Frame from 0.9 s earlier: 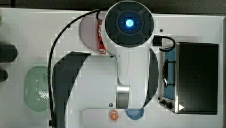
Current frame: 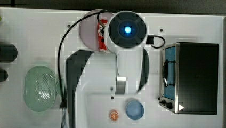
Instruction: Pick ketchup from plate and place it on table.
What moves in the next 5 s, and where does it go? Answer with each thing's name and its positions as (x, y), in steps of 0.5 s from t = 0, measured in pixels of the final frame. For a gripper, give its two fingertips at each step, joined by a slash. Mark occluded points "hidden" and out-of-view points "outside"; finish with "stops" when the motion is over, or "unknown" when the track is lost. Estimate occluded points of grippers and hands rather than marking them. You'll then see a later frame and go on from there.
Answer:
red ketchup bottle: (103, 36) (103, 36) hidden hidden (103, 33) (103, 32) hidden hidden (116, 46) hidden hidden
gripper: (124, 52)/(109, 37) (119, 46)/(104, 38) (114, 40)/(99, 36) (114, 39)/(100, 37) (113, 36)/(99, 34) (112, 35)/(102, 34) (113, 36)/(103, 35) (119, 37)/(107, 36) (124, 48)/(111, 45) (127, 75)/(116, 72) (127, 78)/(115, 73)

